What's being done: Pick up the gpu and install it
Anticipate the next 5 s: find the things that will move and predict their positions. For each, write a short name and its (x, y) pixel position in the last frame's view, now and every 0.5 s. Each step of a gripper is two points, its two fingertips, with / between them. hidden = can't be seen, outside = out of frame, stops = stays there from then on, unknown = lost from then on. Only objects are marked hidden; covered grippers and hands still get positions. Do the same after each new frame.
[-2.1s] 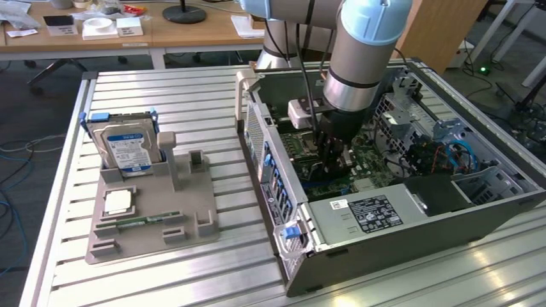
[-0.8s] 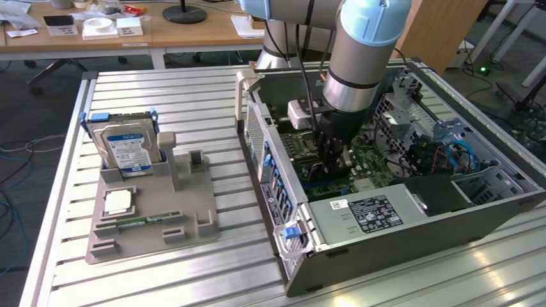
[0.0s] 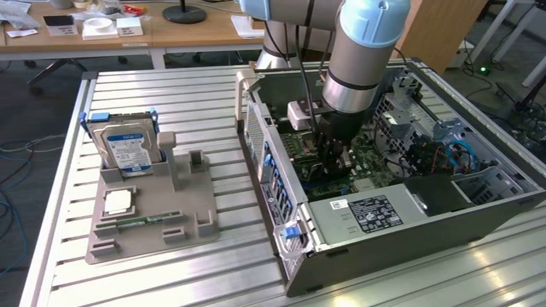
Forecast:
gripper: (320, 170)/(323, 176) (320, 170)/(323, 176) (320, 170)/(323, 177) (319, 171)/(323, 177) (319, 171)/(323, 177) (319, 171)/(322, 177) (319, 169)/(323, 178) (317, 166)/(325, 181) (317, 165)/(325, 181) (318, 162)/(326, 178) (320, 156)/(329, 173)

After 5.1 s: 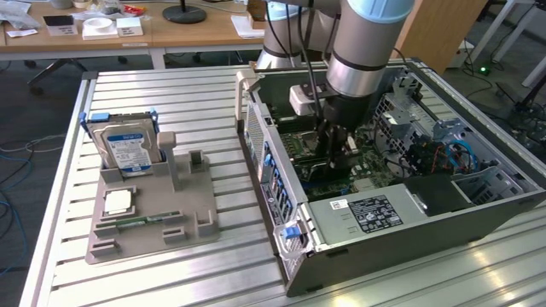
gripper: (321, 155)/(329, 171) (323, 149)/(331, 165) (325, 143)/(334, 159) (326, 139)/(335, 155) (327, 136)/(336, 152) (327, 134)/(337, 151) (327, 134)/(337, 151) (327, 134)/(337, 151) (328, 136)/(336, 149) (330, 140)/(333, 146) (332, 143)/(332, 143)

